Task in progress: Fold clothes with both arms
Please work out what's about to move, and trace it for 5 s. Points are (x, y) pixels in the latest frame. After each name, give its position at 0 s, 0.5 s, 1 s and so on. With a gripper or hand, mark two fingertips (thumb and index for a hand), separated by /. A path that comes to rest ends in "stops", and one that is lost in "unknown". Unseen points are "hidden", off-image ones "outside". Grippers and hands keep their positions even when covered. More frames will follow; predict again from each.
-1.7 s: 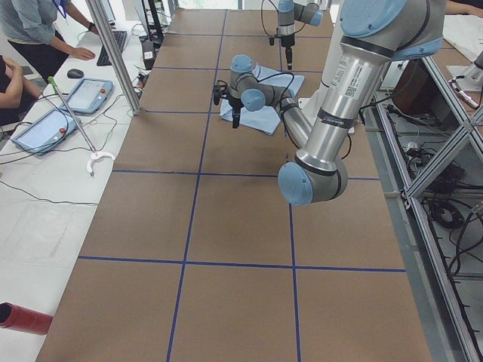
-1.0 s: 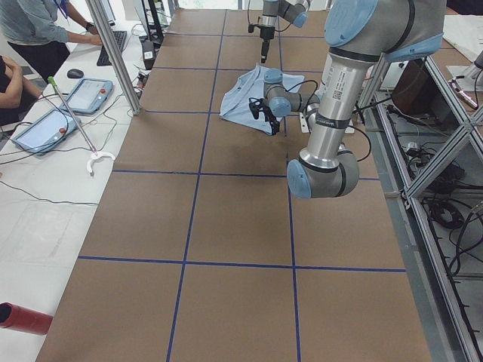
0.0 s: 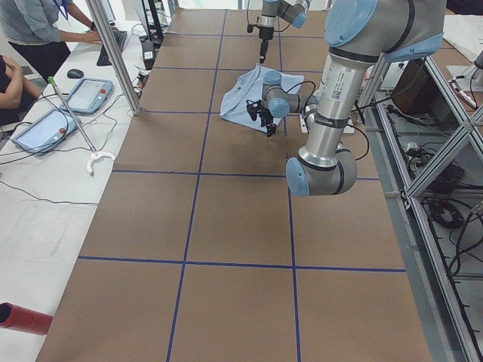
light blue shirt: (261, 99) (261, 99) (261, 99) (261, 99) (258, 100) (255, 102) (249, 105) (237, 110) (226, 114) (221, 116) (221, 116)
standing person's left hand (as seen in image): (97, 34)/(103, 38) (97, 35)/(103, 39) (97, 35)/(103, 40) (97, 36)/(103, 41) (94, 39)/(101, 43) (92, 43)/(99, 46) (90, 45)/(97, 49) (89, 48)/(96, 51) (89, 50)/(95, 53) (87, 54)/(93, 57) (85, 59)/(92, 62)
standing person's right hand (as seen in image): (101, 31)/(110, 29) (103, 31)/(113, 29) (105, 30)/(115, 29) (107, 30)/(118, 29) (103, 32)/(112, 31) (98, 35)/(106, 34) (95, 36)/(102, 36) stops
robot's left gripper: (269, 137)/(263, 127) (270, 136)/(265, 127) (270, 135)/(266, 127) (269, 133)/(268, 130) (269, 131)/(268, 131) (254, 132)/(254, 132) (228, 131)/(228, 131) (193, 133)/(193, 133) (174, 126)/(174, 126) (171, 131)/(171, 124) (176, 137)/(179, 123)
robot's right gripper: (262, 64)/(264, 61) (262, 64)/(263, 61) (262, 64)/(263, 61) (262, 64)/(263, 61) (262, 64)/(263, 61) (261, 65)/(262, 62) (259, 65)/(261, 62) (258, 65)/(260, 62) (257, 65)/(259, 62) (253, 68)/(256, 64) (248, 75)/(249, 69)

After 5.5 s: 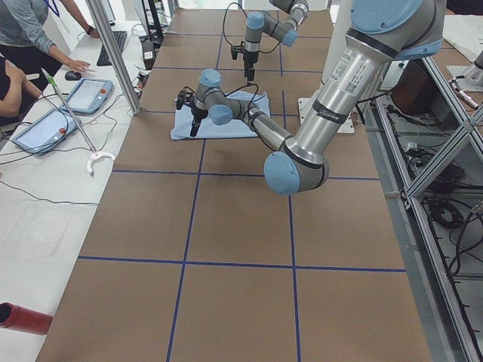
standing person's left hand (as seen in image): (83, 63)/(91, 66) (72, 71)/(71, 76) stops
robot's left gripper: (193, 136)/(197, 122) (200, 134)/(204, 120) (202, 137)/(206, 123) (204, 138)/(207, 123) (204, 138)/(208, 123) (208, 137)/(210, 122) stops
robot's right gripper: (249, 87)/(247, 78) (256, 98)/(251, 88) (257, 100)/(252, 90) (259, 101)/(253, 91) (257, 100)/(252, 90) (252, 93)/(246, 82) (249, 84)/(243, 73) (234, 94)/(229, 83) (223, 99)/(219, 87) stops

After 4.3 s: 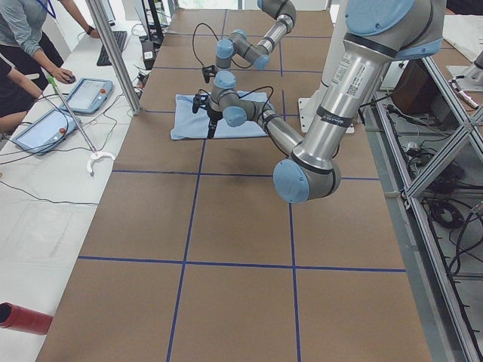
robot's left gripper: (209, 138)/(212, 123) (209, 137)/(213, 122) (209, 136)/(212, 121) (209, 135)/(213, 120) (230, 134)/(229, 119) (266, 130)/(259, 116) (268, 135)/(259, 123) (270, 137)/(262, 126) (273, 138)/(266, 128) (272, 137)/(268, 130) (271, 133)/(269, 131)
robot's right gripper: (223, 100)/(219, 88) (223, 100)/(219, 88) (220, 96)/(217, 84) (215, 89)/(212, 78) (223, 79)/(220, 70) (236, 77)/(234, 69) (241, 81)/(238, 74) stops

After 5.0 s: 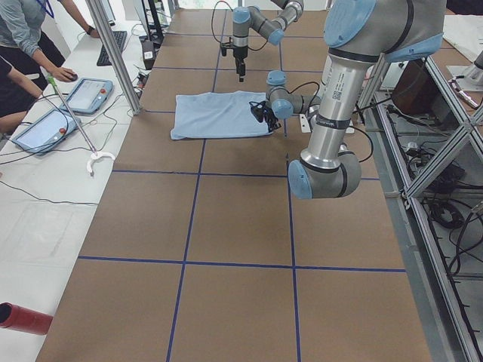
light blue shirt: (222, 115) (222, 115) (223, 115) (223, 115) (223, 115) (223, 115) (223, 115) (223, 115) (223, 115) (225, 115) (242, 115)
robot's left gripper: (271, 132)/(269, 131) (271, 128)/(271, 128) (272, 127)/(272, 127) (273, 127)/(273, 126) (273, 126)/(273, 126) (273, 126)/(273, 126) (274, 126)/(273, 126) (274, 126)/(273, 126) (273, 126)/(273, 126) (275, 125)/(274, 124) (290, 121)/(290, 121)
robot's right gripper: (242, 82)/(239, 75) (246, 86)/(244, 78) (256, 97)/(261, 89) (260, 98)/(267, 91) (264, 101)/(271, 94) (265, 103)/(272, 95) (264, 103)/(270, 96) (264, 103)/(269, 97) (265, 101)/(266, 100) (265, 100)/(266, 99) (283, 96)/(283, 95)

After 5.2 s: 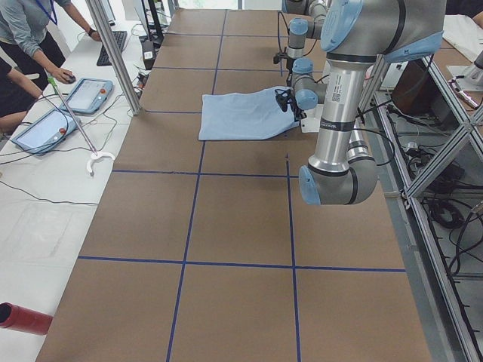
light blue shirt: (248, 115) (248, 116) (245, 116) (240, 117) (236, 117) (232, 117) (227, 117) (222, 116) stops
robot's left gripper: (296, 121)/(296, 121) (299, 121)/(299, 121) (282, 117)/(282, 117) (260, 118)/(260, 117) (249, 117)/(249, 117) (234, 118)/(234, 118) (203, 130)/(202, 127) (196, 134)/(192, 119) (189, 135)/(187, 119) (161, 167)/(166, 149) (147, 223)/(162, 202)
robot's right gripper: (290, 94)/(290, 94) (291, 93)/(291, 93) (272, 94)/(272, 93) (252, 94)/(253, 93) (240, 92)/(241, 92) (228, 96)/(229, 95) (203, 95)/(207, 94) (193, 87)/(202, 82) (198, 83)/(203, 75) (201, 51)/(202, 43) (217, 21)/(214, 15)

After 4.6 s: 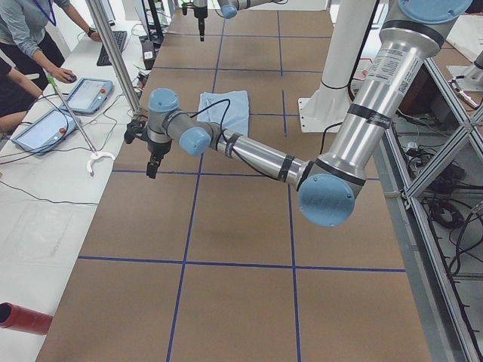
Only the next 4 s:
robot's left gripper: (153, 177)/(161, 159) (154, 235)/(170, 213) (181, 260)/(191, 235) (198, 266)/(206, 239) (205, 260)/(211, 234) (204, 260)/(210, 233) (207, 257)/(209, 230) stops
robot's right gripper: (203, 42)/(203, 35) (222, 17)/(218, 11) (234, 13)/(231, 7) (236, 13)/(235, 8) (235, 11)/(235, 6) stops

